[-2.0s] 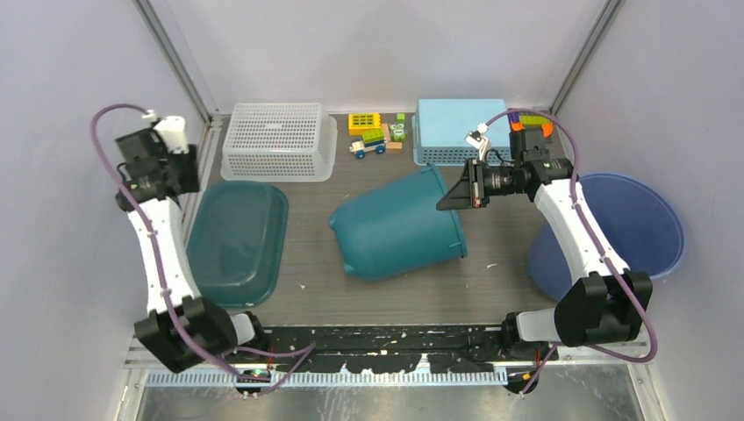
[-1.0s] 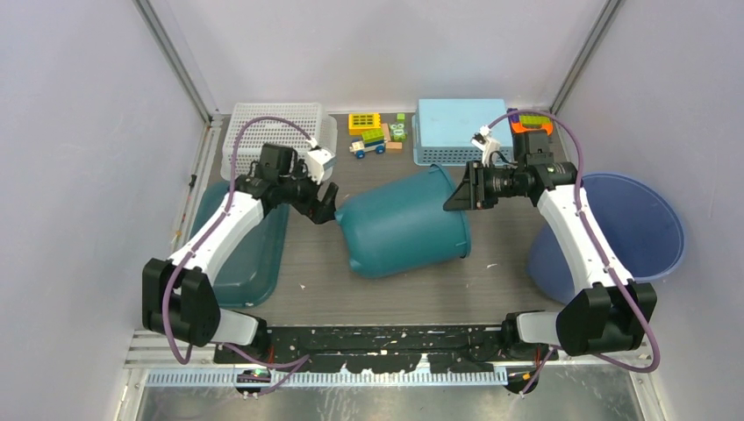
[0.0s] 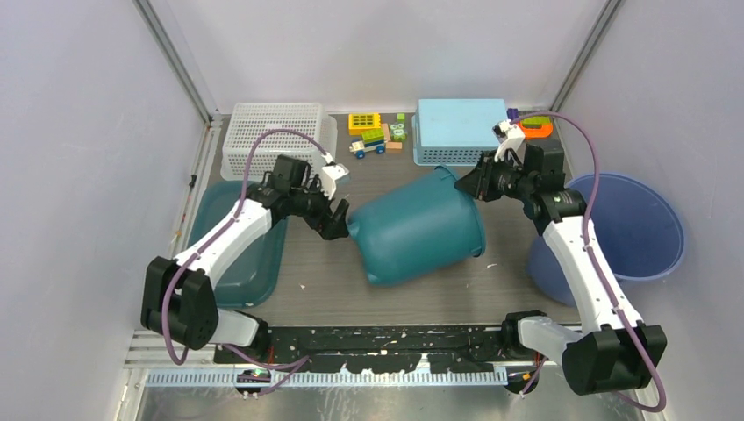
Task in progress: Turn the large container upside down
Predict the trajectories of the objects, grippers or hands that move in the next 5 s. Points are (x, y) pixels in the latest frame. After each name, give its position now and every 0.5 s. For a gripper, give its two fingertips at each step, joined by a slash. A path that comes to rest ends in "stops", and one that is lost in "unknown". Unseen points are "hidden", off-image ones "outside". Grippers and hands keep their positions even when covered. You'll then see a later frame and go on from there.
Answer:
teal bucket: (417, 227) (421, 229) (420, 227) (428, 223) (435, 210) (439, 199) (440, 201) (431, 209) (427, 208) (427, 210) (438, 215)
robot's left gripper: (333, 216)/(349, 233) (341, 222)/(353, 245) (339, 226)/(350, 251) (355, 222)/(366, 247) (361, 197)/(375, 222) (358, 185)/(374, 210) (355, 184)/(373, 209) (362, 183)/(377, 210) (365, 179)/(381, 205) (370, 164)/(388, 189) (384, 167)/(399, 191)
robot's right gripper: (458, 184)/(461, 183) (456, 179)/(458, 179) (452, 174)/(454, 174) (456, 169)/(458, 170) (473, 163)/(474, 164) (488, 162)/(489, 163) (486, 177)/(488, 179) (467, 177)/(469, 178) (451, 173)/(453, 174) (440, 184)/(442, 185) (435, 186)/(436, 186)

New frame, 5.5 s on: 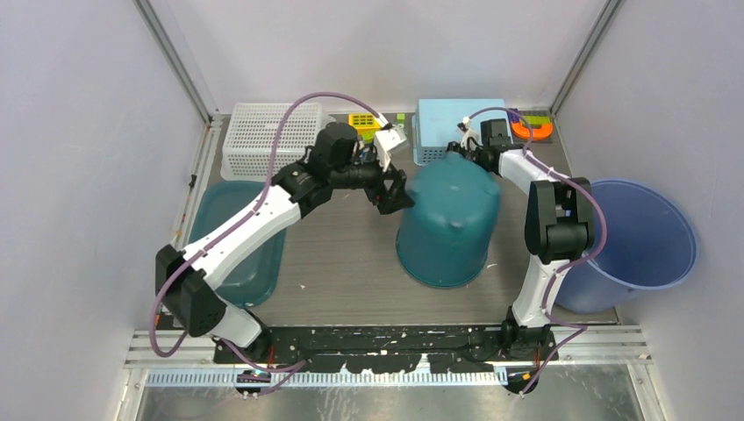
teal bucket: (449, 221) (459, 228) (469, 234) (473, 237) (473, 237) (486, 210) (503, 188) (516, 184) (527, 181) stops
robot's left gripper: (402, 178)/(415, 202) (399, 196)/(413, 218) (369, 169)/(391, 200) (302, 183)/(327, 215) (286, 212)/(310, 243) stops
robot's right gripper: (429, 181)/(434, 184) (433, 171)/(440, 175) (451, 139)/(474, 133) (470, 224)/(488, 186) (466, 251)/(478, 212) (472, 213)/(495, 181) (483, 179)/(513, 155) (502, 179)/(537, 159) (514, 168)/(553, 151) (541, 186)/(590, 168) (549, 242)/(591, 227)

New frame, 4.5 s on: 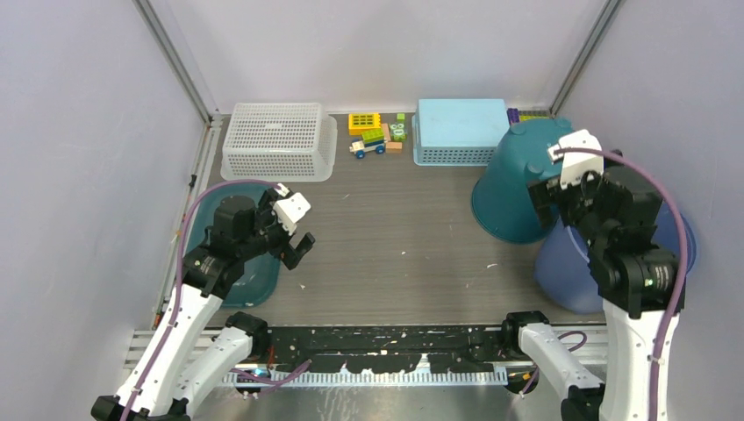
large blue bucket: (616, 245) (616, 245) (616, 245) (636, 238) (646, 210) (578, 161) (435, 131) (380, 184) (366, 220) (355, 225) (353, 228)
robot's right gripper: (543, 194)/(593, 177) (548, 244)/(588, 229) (555, 244)/(574, 237) (568, 248)/(571, 247) (594, 216)/(597, 215) (553, 187)/(556, 186) (505, 98)/(506, 98) (403, 153)/(403, 153) (378, 187)/(378, 187) (379, 197)/(380, 197) (384, 211)/(386, 210)

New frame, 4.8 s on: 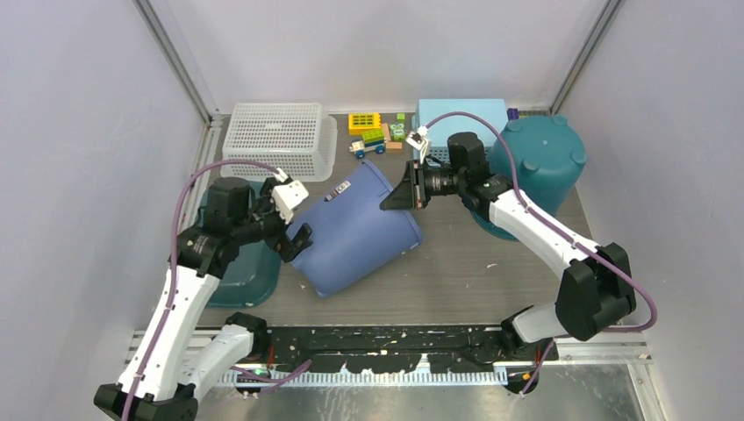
teal bucket: (527, 178) (527, 178) (527, 178) (527, 178) (536, 183) (553, 195) stops
robot's left gripper: (291, 210)/(313, 241) (300, 217)/(319, 248) (304, 215)/(323, 246) (305, 215)/(323, 246) (305, 215)/(323, 246) (306, 215)/(324, 246) (306, 215)/(324, 246) (306, 214)/(324, 245) (306, 214)/(324, 245) (286, 197)/(306, 234) (272, 236)/(287, 269)
robot's right gripper: (382, 207)/(383, 206) (387, 219)/(392, 214) (392, 225)/(402, 212) (430, 148)/(459, 129) (482, 125)/(514, 115) (506, 143)/(539, 133) (438, 141)/(466, 127) (385, 171)/(404, 163) (384, 178)/(388, 176) (388, 178)/(389, 177) (396, 176)/(397, 175)

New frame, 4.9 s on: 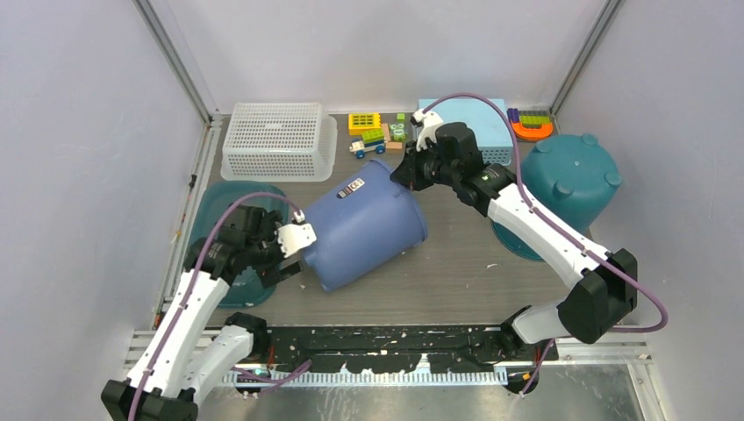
large blue bucket: (362, 226) (371, 220) (377, 218) (382, 209) (386, 196) (397, 184) (403, 194) (395, 201) (421, 249) (435, 249) (443, 246)
robot's left gripper: (271, 237)/(285, 272) (290, 213)/(310, 243) (308, 222)/(321, 255) (313, 213)/(331, 243) (322, 173)/(344, 202) (316, 162)/(342, 189) (315, 159)/(342, 183) (330, 164)/(352, 190) (345, 180)/(361, 210) (330, 161)/(352, 192) (295, 178)/(319, 212)
robot's right gripper: (395, 176)/(397, 175) (401, 169)/(403, 169) (403, 161)/(404, 161) (409, 154)/(411, 154) (430, 150)/(431, 151) (453, 150)/(454, 150) (452, 187)/(454, 188) (433, 198)/(433, 198) (420, 190)/(420, 190) (423, 163)/(441, 159) (505, 220)/(529, 178)

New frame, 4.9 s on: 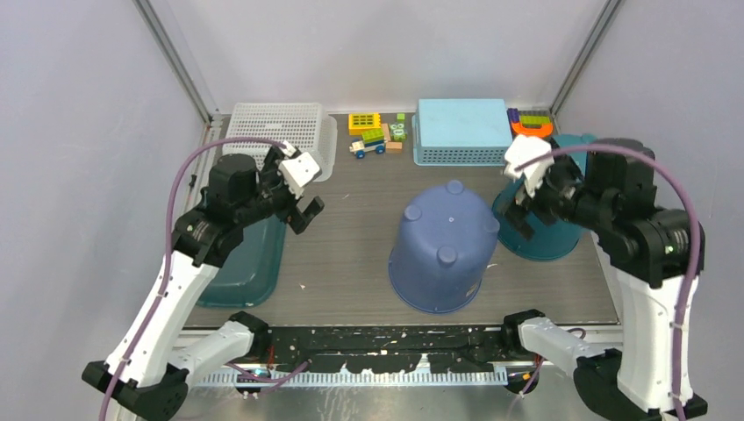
large blue bucket: (443, 247) (441, 245) (403, 210) (398, 205) stops
robot's left gripper: (298, 173)/(323, 206) (285, 185)/(311, 217) (283, 187)/(310, 217) (284, 190)/(310, 220) (285, 198)/(310, 229) (287, 200)/(311, 231) (286, 201)/(310, 232) (272, 195)/(300, 230) (267, 207)/(296, 241) (268, 215)/(296, 249) (272, 236)/(295, 274)
robot's right gripper: (498, 207)/(525, 168) (485, 255)/(497, 220) (441, 219)/(464, 199) (454, 168)/(488, 150) (538, 104)/(580, 106) (546, 124)/(583, 131) (541, 130)/(578, 136) (515, 151)/(553, 138) (483, 218)/(508, 199) (448, 244)/(465, 213) (474, 309)/(480, 261)

